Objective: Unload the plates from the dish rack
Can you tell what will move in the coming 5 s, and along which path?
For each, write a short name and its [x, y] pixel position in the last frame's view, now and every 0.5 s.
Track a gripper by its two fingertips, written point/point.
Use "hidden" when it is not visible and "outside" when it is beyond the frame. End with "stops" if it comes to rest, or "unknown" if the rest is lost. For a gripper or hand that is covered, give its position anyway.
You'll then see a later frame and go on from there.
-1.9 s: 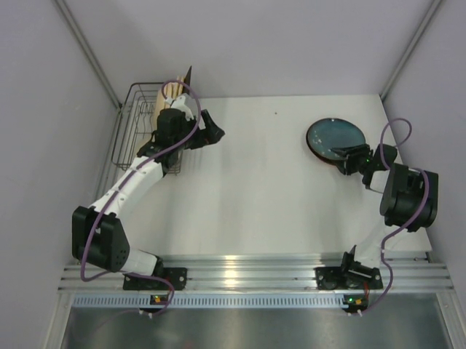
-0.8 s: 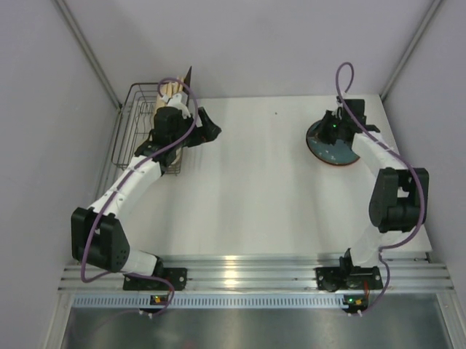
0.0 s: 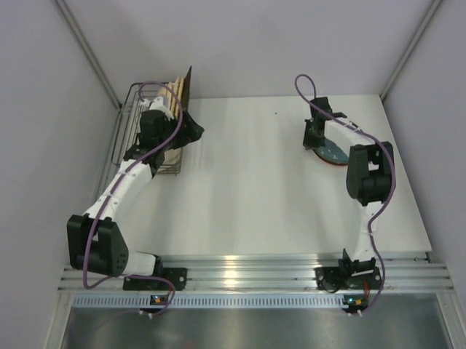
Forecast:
robot's left gripper: [182, 137]/[202, 129] [154, 113]/[176, 103] [150, 111]/[172, 108] [149, 110]/[170, 109] [143, 113]/[164, 111] [143, 114]/[164, 113] [139, 115]/[160, 115] [142, 118]/[162, 121] [151, 118]/[160, 119] [151, 116]/[153, 116] [153, 115]/[156, 115]
robot's right gripper: [308, 148]/[308, 148] [304, 150]/[304, 150] [279, 152]/[288, 154] stops

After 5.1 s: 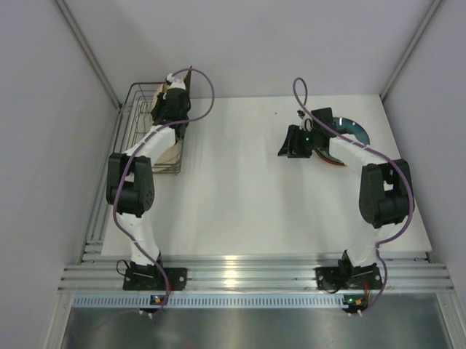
cream plate with bird pattern: [159, 108] [157, 102] [162, 97] [202, 107] [237, 143] [244, 143] [249, 146] [265, 142] [307, 131] [334, 135] [342, 137]
robot's left gripper: [153, 112]/[155, 112] [156, 96]/[157, 96] [156, 86]/[158, 86] [185, 93]/[187, 93] [218, 133]/[219, 133] [224, 128]/[226, 128] [230, 134]/[231, 134] [221, 130]/[238, 128] [192, 126]/[216, 122] [187, 126]/[211, 122] [186, 126]/[210, 122]
robot's right gripper: [279, 155]/[287, 156] [278, 155]/[286, 157] [271, 155]/[278, 157] [270, 150]/[274, 152] [272, 149]/[275, 152] [269, 156]/[272, 159] [265, 157]/[266, 158] [266, 158]/[266, 158] [314, 147]/[315, 148] [339, 151]/[339, 152] [344, 150]/[344, 155]

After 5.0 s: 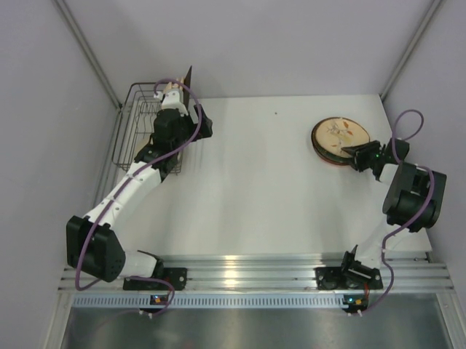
robot's left gripper: [186, 126]/[210, 122] [186, 126]/[210, 122] [184, 126]/[208, 121] [183, 126]/[207, 121] [178, 126]/[201, 120] [153, 112]/[176, 104] [149, 109]/[172, 104] [146, 107]/[168, 103] [149, 105]/[169, 105] [152, 107]/[171, 108] [159, 112]/[162, 113]
robot's right gripper: [344, 149]/[344, 155] [340, 148]/[342, 162] [336, 167]/[337, 170] [341, 166]/[341, 166] [338, 164]/[338, 164] [292, 161]/[297, 168] [284, 161]/[290, 166] stops

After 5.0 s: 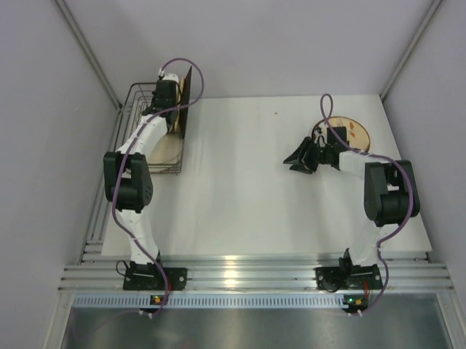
cream plate with bird pattern: [170, 108] [166, 107] [164, 105] [165, 102] [185, 106] [224, 139] [242, 146] [246, 146] [249, 147] [261, 141] [302, 134]
robot's left gripper: [159, 112]/[162, 113] [160, 110]/[162, 110] [160, 93]/[162, 93] [161, 90]/[162, 90] [174, 86]/[175, 87] [208, 117]/[210, 118] [221, 130]/[222, 130] [228, 136]/[229, 136] [231, 132]/[231, 132] [217, 131]/[236, 128] [188, 121]/[211, 116]
robot's right gripper: [284, 162]/[290, 168] [284, 160]/[289, 165] [284, 160]/[289, 165] [283, 159]/[288, 164] [278, 155]/[281, 160] [277, 151]/[279, 157] [273, 156]/[275, 163] [265, 163]/[267, 167] [265, 163]/[265, 164] [270, 158]/[270, 159] [320, 151]/[320, 151]

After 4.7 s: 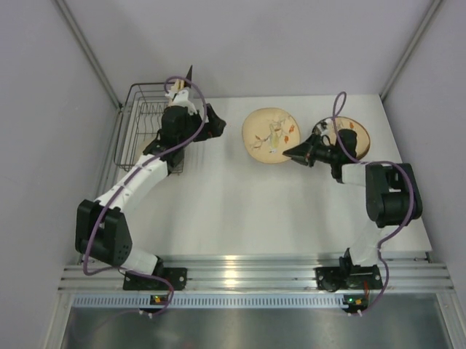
cream plate with bird pattern: [271, 135] [328, 132] [343, 135] stops
robot's left gripper: [203, 127]/[224, 123] [188, 122]/[211, 117] [186, 123]/[209, 118] [186, 125]/[208, 120] [183, 125]/[206, 119] [182, 124]/[205, 117] [178, 125]/[200, 118] [177, 125]/[199, 118] [173, 125]/[195, 117] [161, 117]/[184, 109] [155, 114]/[178, 107]
robot's right gripper: [284, 152]/[284, 153] [331, 151]/[331, 152] [344, 153]/[344, 153] [344, 145]/[344, 155] [340, 150]/[342, 166] [338, 163]/[338, 163] [336, 153]/[336, 153] [328, 145]/[328, 145] [319, 161]/[319, 161] [320, 155]/[320, 155] [282, 159]/[287, 161]

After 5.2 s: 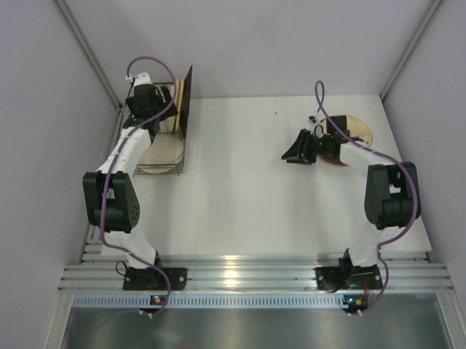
orange square plate: [176, 106] [176, 106] [176, 106] [176, 106] [175, 106] [169, 106] [172, 97] [191, 78] [216, 86] [233, 105] [251, 125]
robot's left gripper: [148, 114]/[171, 107] [153, 111]/[175, 104] [154, 101]/[175, 95] [155, 98]/[175, 95] [158, 104]/[174, 102] [162, 112]/[164, 112] [165, 100]/[167, 101] [171, 83]/[173, 83] [235, 118]/[237, 118] [248, 140]/[249, 140] [249, 139]/[250, 138]
robot's right gripper: [282, 158]/[286, 161] [282, 158]/[286, 161] [281, 158]/[286, 161] [281, 158]/[286, 161] [282, 158]/[286, 161] [282, 158]/[286, 161] [282, 158]/[285, 161] [280, 155]/[283, 157] [302, 137]/[308, 142] [318, 145]/[325, 151] [317, 149]/[324, 155]

